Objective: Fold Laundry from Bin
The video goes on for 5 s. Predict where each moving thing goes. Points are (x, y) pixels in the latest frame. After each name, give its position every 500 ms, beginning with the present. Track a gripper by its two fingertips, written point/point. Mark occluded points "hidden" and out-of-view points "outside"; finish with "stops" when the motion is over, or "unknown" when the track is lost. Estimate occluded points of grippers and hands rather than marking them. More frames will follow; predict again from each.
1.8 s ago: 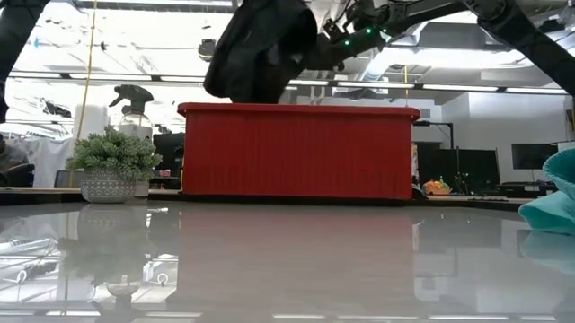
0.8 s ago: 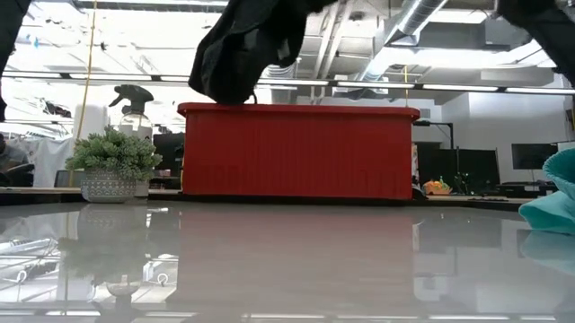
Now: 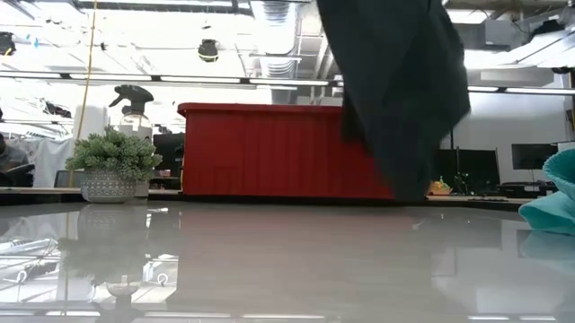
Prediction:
black shorts: (397, 76) (361, 89) (325, 102) (308, 102) (304, 92) (266, 97) (261, 96) (272, 95) (320, 112) (413, 160) (429, 174)
robot's left gripper: outside outside outside outside outside outside outside outside outside (260, 3)/outside (309, 46)/(304, 35)
robot's right gripper: outside outside outside outside outside outside (327, 16)/(330, 29) (322, 55)/(324, 62) (389, 54)/(390, 55) (482, 88)/(482, 88) (561, 151)/(558, 150)

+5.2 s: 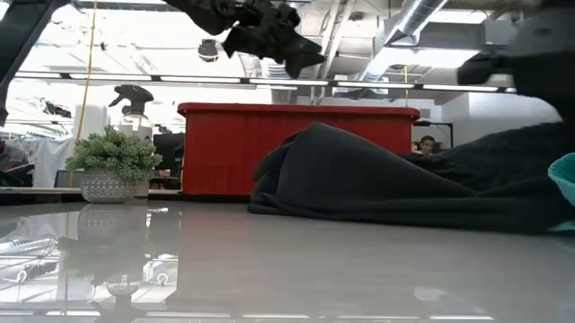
black shorts: (431, 179) (431, 182) (431, 182) (391, 185) (319, 186) (319, 188) (325, 191) (331, 194) (322, 194) (288, 178) (257, 140)
teal garment: (567, 192) hidden hidden hidden (561, 205) stops
robot's left gripper: (327, 55)/(324, 46) (360, 81)/(356, 74) (338, 148)/(335, 140) (249, 190)/(250, 179) (249, 93)/(248, 90) (300, 111)/(291, 111) (324, 146)/(313, 151) (332, 179)/(317, 184) (299, 196)/(297, 197) (267, 110)/(267, 110) (220, 53)/(220, 53)
robot's right gripper: outside outside outside outside (472, 203)/(469, 201) (470, 223)/(466, 221) (478, 244)/(472, 242) (493, 257)/(486, 254) (503, 259)/(495, 255) (453, 225)/(450, 223) (368, 77)/(368, 78)

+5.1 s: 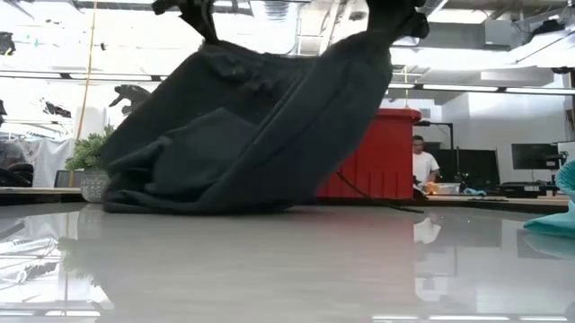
black shorts: (252, 131) (269, 105) (283, 95) (283, 97) (284, 99) (286, 112) (292, 139) (295, 150) (290, 162) (287, 174) (287, 181)
robot's left gripper: (215, 43)/(215, 43) (196, 11)/(196, 11) outside outside (208, 10)/(208, 10) outside (103, 84)/(102, 83) (26, 72)/outside (114, 68)/(96, 49) (163, 56)/(152, 37) (136, 62)/(119, 40)
robot's right gripper: (365, 67)/(366, 67) (398, 46)/(399, 47) outside outside (383, 19)/(383, 19) (392, 1)/(392, 2) (456, 47)/(451, 51) outside/(439, 16) outside outside outside

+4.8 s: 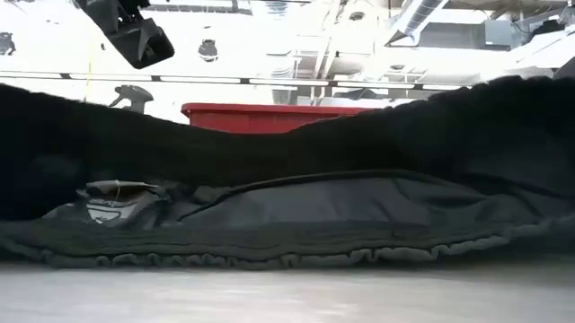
black shorts: (287, 181) (287, 181) (287, 182) (287, 183) (287, 184) (273, 173) (259, 161) (246, 153) (239, 156) (220, 161) (211, 163)
robot's left gripper: (135, 59)/(116, 33) (101, 48)/(76, 24) (44, 19)/outside (26, 119)/outside (8, 143)/(4, 143) (97, 37)/(97, 37) outside outside outside outside (162, 28)/(162, 28)
robot's right gripper: outside outside outside outside outside (532, 30)/(535, 63) outside/(508, 42) outside (329, 47)/(335, 58) (307, 77)/(316, 96) outside/(184, 8)

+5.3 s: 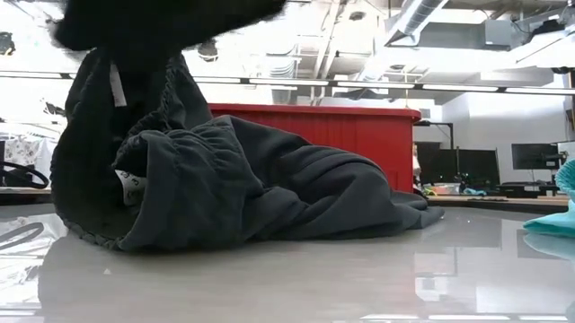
black shorts: (211, 163) (213, 164) (213, 165) (215, 166) (226, 161) (251, 145) (266, 120) (270, 110) (276, 109) (305, 92) (308, 95)
robot's left gripper: (165, 30)/(165, 30) (162, 33)/(162, 33) (162, 33)/(162, 33) (162, 33)/(162, 33) (161, 33)/(161, 33) (153, 34)/(153, 34) (100, 7)/(100, 7) outside outside outside outside
robot's right gripper: (62, 68)/(118, 75) (114, 122)/(156, 107) (187, 172)/(205, 139) (172, 198)/(185, 160) (171, 307)/(179, 239) (232, 223)/(233, 222) outside outside (384, 12)/(385, 12) outside outside

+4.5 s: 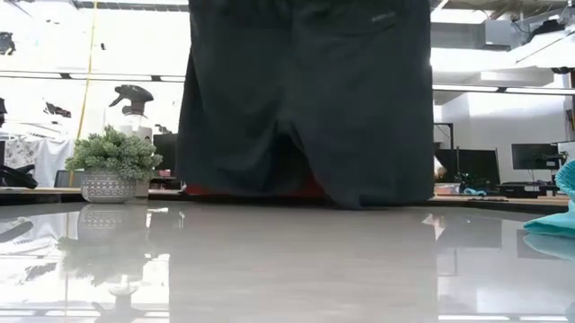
black shorts: (305, 92) (308, 95) (311, 99) (309, 121) (302, 155) (292, 161) (287, 161) stops
robot's left gripper: outside outside outside (96, 26)/(96, 26) outside outside outside outside (81, 126)/(81, 126) (68, 202)/(68, 202) (34, 205)/(34, 205)
robot's right gripper: outside outside outside outside outside outside outside (393, 103)/(393, 103) (341, 154)/(341, 154) (344, 177)/(344, 177) (354, 206)/(354, 206)

